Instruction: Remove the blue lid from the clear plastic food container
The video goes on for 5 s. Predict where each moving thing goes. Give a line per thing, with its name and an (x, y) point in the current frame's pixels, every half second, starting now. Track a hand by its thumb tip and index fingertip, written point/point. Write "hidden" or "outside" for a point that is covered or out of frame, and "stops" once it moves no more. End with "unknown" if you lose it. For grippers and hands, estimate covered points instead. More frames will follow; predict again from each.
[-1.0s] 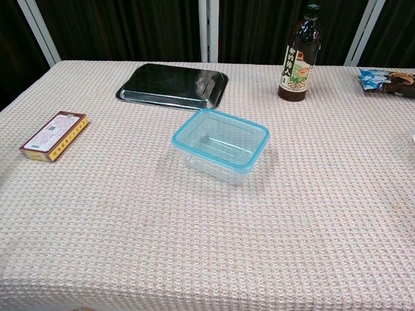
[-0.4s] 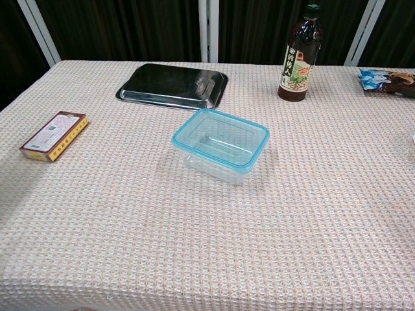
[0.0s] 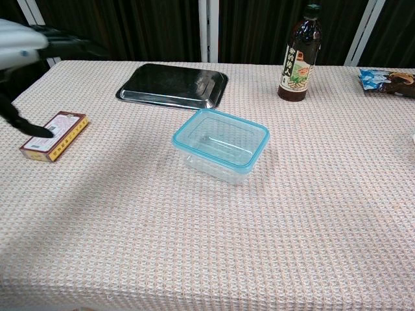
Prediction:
blue plastic lid: (221, 139) (221, 139) (221, 139) (222, 138) (226, 136) (227, 137) (226, 137) (226, 135) (225, 131) (224, 128) (220, 124)
left robot hand: (52, 135)/(107, 53) (161, 156)/(220, 102) (182, 161)/(236, 115) (194, 163)/(239, 119) (202, 162)/(239, 116) (204, 164)/(240, 117) (204, 164)/(239, 116) (203, 163)/(238, 114) (202, 163)/(237, 113) (201, 164)/(235, 112) (177, 151)/(216, 95)
right robot hand: outside outside outside outside (306, 169)/(286, 100) (268, 173)/(261, 130) (255, 173)/(252, 138) (251, 170)/(249, 134) (250, 162)/(250, 124) (247, 142)/(242, 127) (242, 140)/(241, 134)

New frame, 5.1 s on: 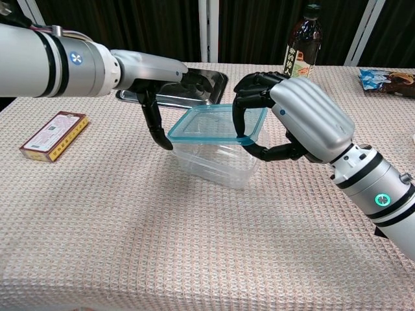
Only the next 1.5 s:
blue plastic lid: (219, 124) (243, 80) (304, 79) (292, 128)
left robot hand: (171, 148)/(211, 91) (109, 116)/(143, 49) (30, 97)/(51, 16) outside
right robot hand: (241, 141)/(241, 135) (267, 96)/(267, 91) (331, 89)/(329, 67) (356, 121)/(344, 33)

